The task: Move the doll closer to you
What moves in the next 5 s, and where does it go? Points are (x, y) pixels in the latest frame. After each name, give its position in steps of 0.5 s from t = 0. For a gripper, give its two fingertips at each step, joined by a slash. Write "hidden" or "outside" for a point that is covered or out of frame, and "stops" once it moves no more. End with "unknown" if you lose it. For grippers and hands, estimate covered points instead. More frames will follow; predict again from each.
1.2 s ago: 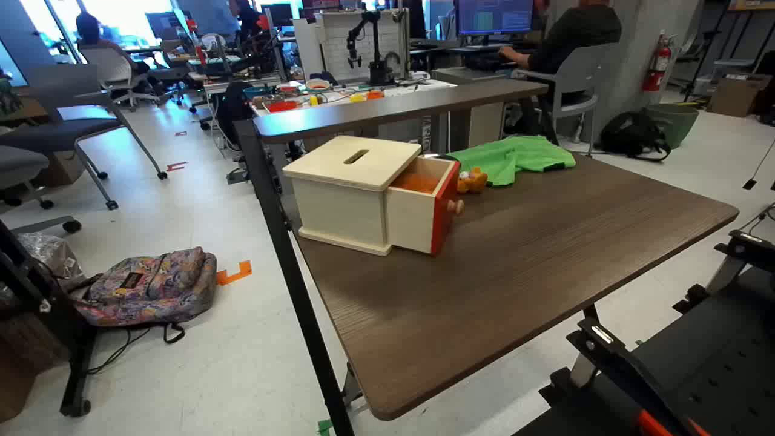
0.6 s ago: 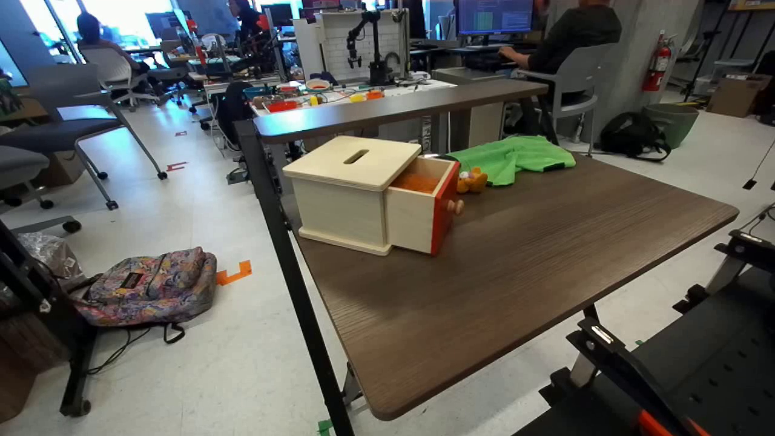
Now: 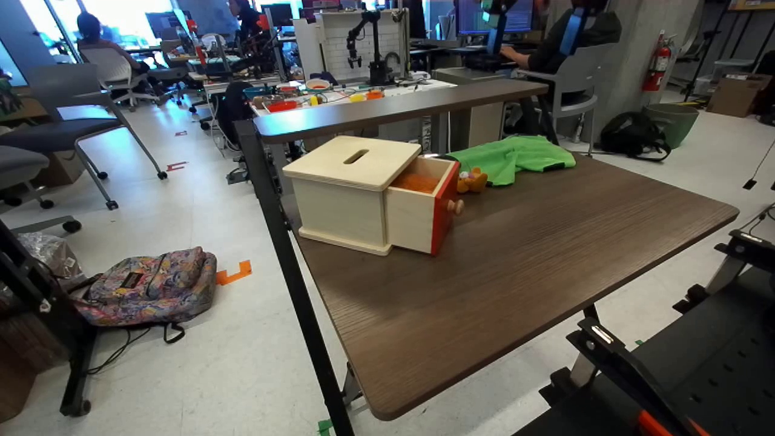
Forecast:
orange plush doll: (469, 182) (469, 182) (469, 182) (469, 182) (469, 182) (469, 182) (469, 182) (470, 182) (500, 178) (519, 172) (527, 197)
gripper: (565, 52)/(497, 52) (547, 116)/(490, 120) (529, 142)/(476, 145) (513, 162)/(464, 166) (501, 172)/(454, 178) (484, 178)/(459, 181) (472, 175)/(469, 175) (476, 177)/(474, 178) (509, 172)/(505, 172) (532, 155)/(529, 155) (542, 183)/(538, 184)

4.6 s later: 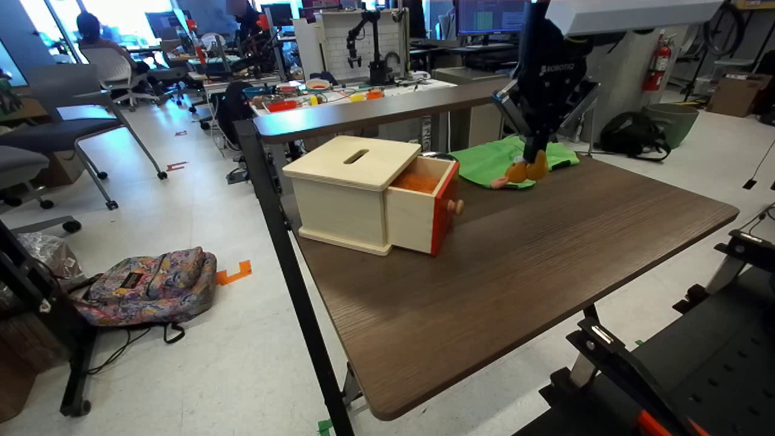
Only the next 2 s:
orange plush doll: (523, 171) (527, 203) (515, 233) (516, 253) (529, 255)
gripper: (535, 159)/(532, 160) (539, 188)/(535, 189) (525, 215)/(522, 217) (527, 237)/(524, 239) (546, 224)/(523, 236)

